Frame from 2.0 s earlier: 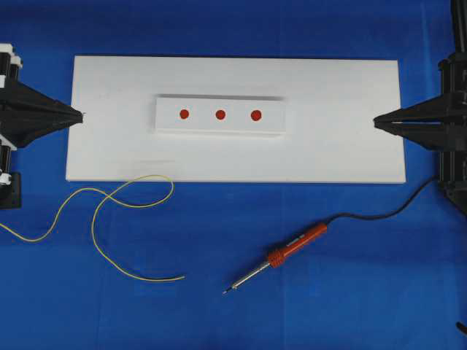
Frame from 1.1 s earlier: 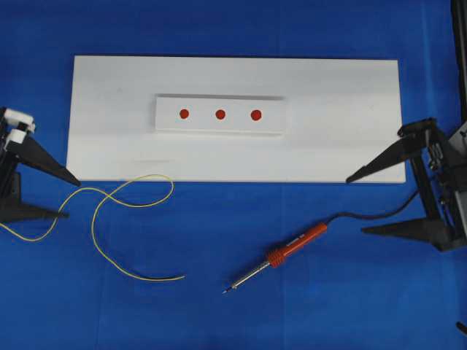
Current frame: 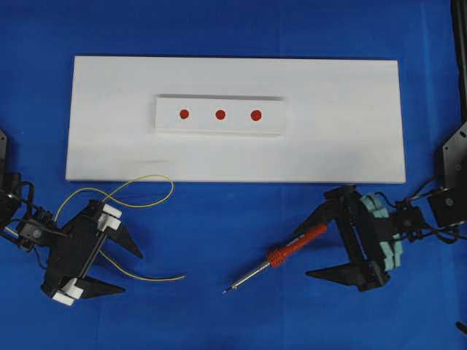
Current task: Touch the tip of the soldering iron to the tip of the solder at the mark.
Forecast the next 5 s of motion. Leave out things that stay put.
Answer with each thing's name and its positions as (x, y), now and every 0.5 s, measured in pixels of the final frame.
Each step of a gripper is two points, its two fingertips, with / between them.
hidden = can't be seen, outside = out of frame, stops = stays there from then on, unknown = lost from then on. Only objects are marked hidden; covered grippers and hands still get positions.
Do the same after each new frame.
red soldering iron: (279, 256) (279, 256) (275, 254) (283, 249) (289, 226) (288, 176) (288, 126) (287, 98) (282, 102) (278, 103) (259, 103)
yellow solder wire: (101, 221) (101, 221) (102, 220) (102, 218) (101, 211) (99, 194) (96, 178) (95, 169) (96, 171) stops
robot's left gripper: (139, 257)/(118, 295) (134, 261)/(121, 286) (130, 271)/(127, 275) (130, 276)/(128, 280) (135, 253)/(133, 258) (146, 161)/(146, 166) (137, 112)/(138, 117) (135, 117)/(136, 122) (143, 128)/(144, 133) (146, 134)/(147, 138) (146, 134)/(147, 138)
robot's right gripper: (311, 280)/(297, 232) (297, 270)/(288, 233) (291, 251)/(290, 244) (293, 253)/(292, 246) (317, 229)/(315, 222) (318, 145)/(318, 137) (311, 104)/(312, 97) (307, 105)/(308, 98) (301, 109)/(303, 102) (299, 109)/(300, 102) (277, 108)/(278, 102)

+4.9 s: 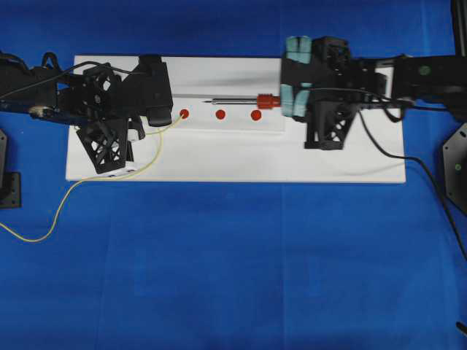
red soldering iron: (263, 102) (242, 107) (239, 111) (239, 112) (239, 112) (239, 112) (239, 112) (240, 110) (245, 106) (276, 101) (285, 101)
robot's left gripper: (146, 134)/(147, 138) (146, 134)/(147, 138) (146, 134)/(146, 138) (146, 134)/(147, 138) (146, 134)/(146, 138) (146, 134)/(146, 138) (145, 134)/(146, 138) (126, 131)/(126, 136) (120, 131)/(121, 135) (121, 131)/(122, 136) (158, 130)/(159, 135)
robot's right gripper: (283, 108)/(284, 101) (260, 112)/(261, 106) (259, 117)/(259, 110) (259, 116)/(259, 110) (259, 117)/(260, 110) (259, 117)/(260, 110) (259, 117)/(260, 110) (259, 117)/(260, 110) (261, 112)/(262, 105) (303, 108)/(304, 101) (306, 108)/(307, 102)

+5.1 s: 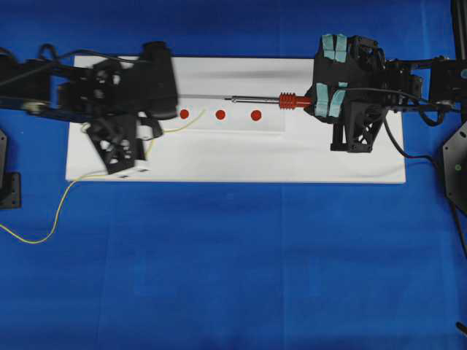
red soldering iron: (286, 101) (287, 99) (289, 100) (283, 106) (278, 110) stops
robot's left gripper: (165, 131)/(165, 136) (185, 137)/(185, 141) (185, 133)/(186, 137) (185, 133)/(186, 137) (185, 136)/(186, 140) (185, 136)/(186, 140) (185, 136)/(186, 140) (185, 136)/(186, 140) (185, 136)/(186, 140) (185, 136)/(186, 140) (173, 129)/(174, 133)
robot's right gripper: (307, 108)/(308, 101) (308, 106)/(310, 99) (310, 107)/(311, 100) (305, 114)/(306, 108) (299, 117)/(300, 110) stops

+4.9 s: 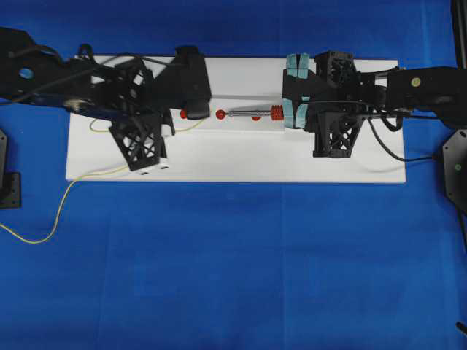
red soldering iron: (276, 112) (276, 112) (297, 99) (309, 96) (322, 94) (325, 96) (324, 99) (319, 110) (314, 114) stops
yellow solder wire: (103, 169) (100, 169) (100, 169) (110, 168) (121, 167) stops
robot's left gripper: (176, 131)/(177, 135) (165, 128)/(166, 132) (166, 128)/(166, 132) (195, 128)/(196, 133) (228, 137)/(228, 142) (226, 135)/(227, 139) stops
robot's right gripper: (297, 119)/(298, 113) (296, 118)/(297, 112) (319, 106)/(320, 99) (335, 101)/(336, 94) (344, 102)/(345, 95) (345, 103)/(347, 97) (345, 106)/(347, 99) (337, 120)/(339, 114) (334, 120)/(335, 114) stops

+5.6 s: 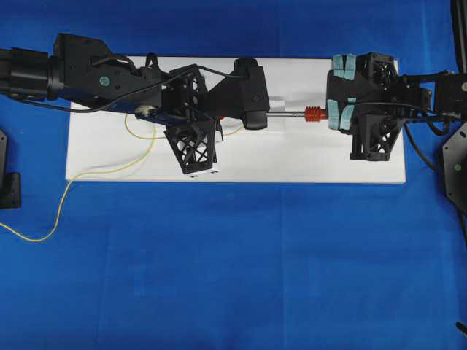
red soldering iron: (311, 114) (311, 114) (311, 114) (319, 106) (329, 97) (339, 88) (332, 171) (317, 238) (299, 262) (294, 264) (293, 263)
yellow solder wire: (122, 167) (121, 167) (120, 167) (115, 167) (109, 167) (104, 168) (104, 218) (104, 247) (104, 245) (101, 242) (99, 240)
robot's left gripper: (222, 135)/(223, 140) (222, 135)/(223, 140) (221, 136)/(222, 140) (195, 128)/(196, 133) (181, 125)/(181, 130) (169, 123)/(170, 128) (155, 195)/(155, 200) (143, 282)/(141, 286) (153, 282)/(151, 287) (151, 260)/(139, 303) (145, 204)/(132, 248)
robot's right gripper: (331, 120)/(333, 114) (331, 120)/(333, 114) (331, 120)/(332, 114) (331, 120)/(332, 114) (329, 112)/(330, 105) (356, 98)/(358, 91) (352, 157)/(352, 149) (334, 246)/(333, 239) (316, 264)/(314, 257) (318, 284)/(308, 239) (331, 216)/(326, 164)

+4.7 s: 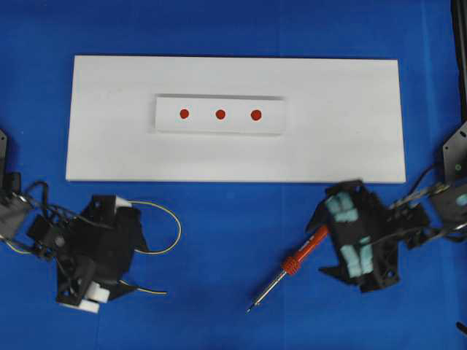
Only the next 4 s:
robot's left gripper: (149, 250)/(135, 292) (133, 174)/(121, 218) (73, 142)/(61, 189) (60, 139)/(50, 183) stops
robot's right gripper: (320, 273)/(310, 226) (350, 184)/(349, 131) (391, 167)/(390, 115) (384, 172)/(382, 123) stops

